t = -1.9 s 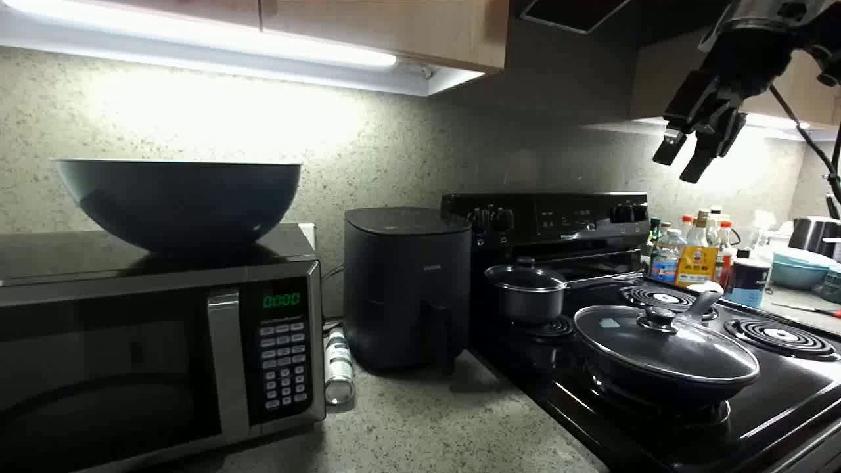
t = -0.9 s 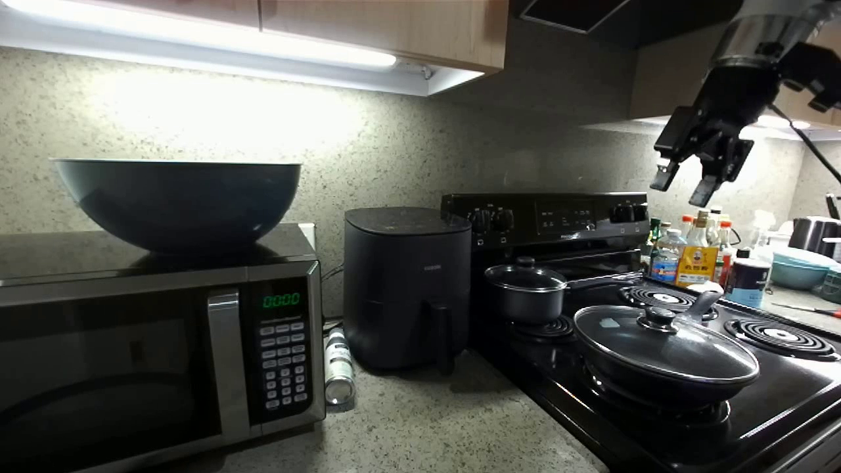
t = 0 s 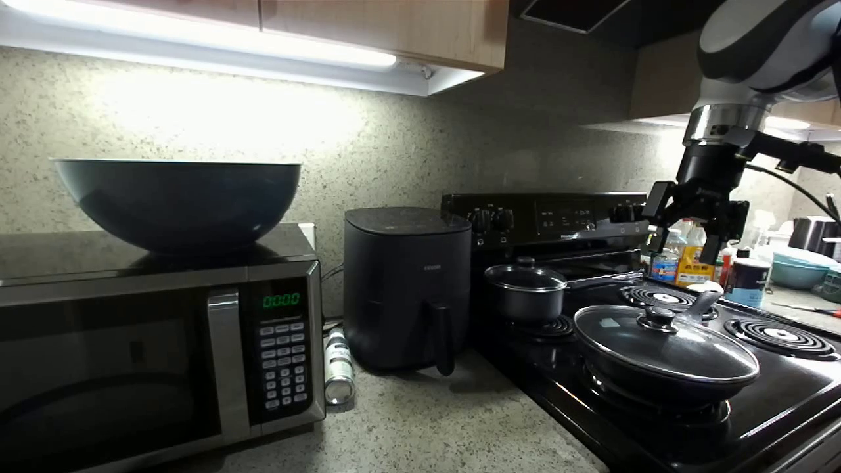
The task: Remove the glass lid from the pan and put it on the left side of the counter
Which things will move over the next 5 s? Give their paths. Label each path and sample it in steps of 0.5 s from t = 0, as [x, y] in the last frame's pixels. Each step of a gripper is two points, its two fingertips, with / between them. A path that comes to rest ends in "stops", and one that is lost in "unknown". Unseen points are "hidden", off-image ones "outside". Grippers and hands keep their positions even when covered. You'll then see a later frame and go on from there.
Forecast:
gripper: [705, 265]/[657, 254] [698, 288]/[649, 278] [715, 315]/[661, 307] [721, 317]/[666, 310] [705, 328]/[652, 322] [688, 329]/[639, 323] [686, 330]/[650, 326] [685, 331]/[665, 329] [683, 332]/[678, 332] [692, 333]/[668, 330] [702, 327]/[653, 322]

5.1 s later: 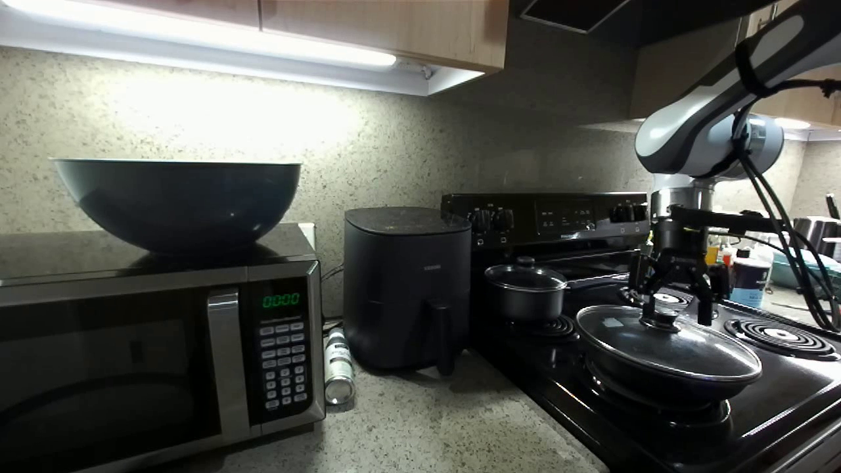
gripper: [703, 326]/[651, 320] [701, 326]/[648, 320] [687, 331]/[651, 327] [680, 329]/[655, 326] [692, 325]/[643, 319] [687, 314]/[636, 308] [678, 317]/[640, 312] [670, 322]/[645, 319] [679, 320]/[638, 316] [682, 316]/[632, 310] [680, 316]/[631, 311]

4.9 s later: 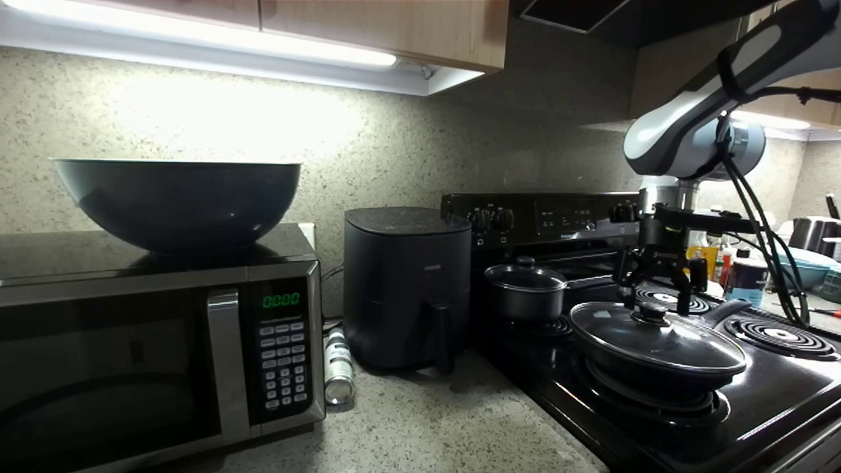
glass lid with knob: [656, 336] [656, 336] [654, 336] [656, 334] [658, 331] [657, 310] [626, 315] [616, 321] [586, 340] [544, 366] [503, 391]
gripper: [681, 316]/[632, 311] [676, 318]/[628, 313] [665, 319]/[635, 316] [661, 315]/[636, 313] [664, 313]/[638, 311] [662, 289]/[636, 289] [628, 289]/[604, 291] [624, 292]/[600, 294] [576, 308]/[553, 317] [525, 332]/[506, 349] [492, 356]/[477, 375]

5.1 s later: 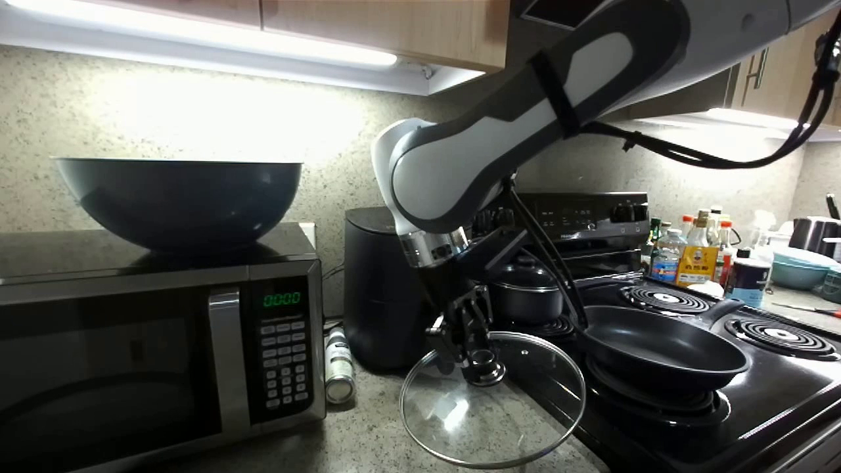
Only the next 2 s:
glass lid with knob: [491, 398] [487, 414] [475, 428] [459, 434] [457, 434]
gripper: [487, 357]/[473, 376] [485, 357]/[473, 375] [471, 398]/[460, 418] [459, 393]/[449, 413] [476, 368]/[456, 399]

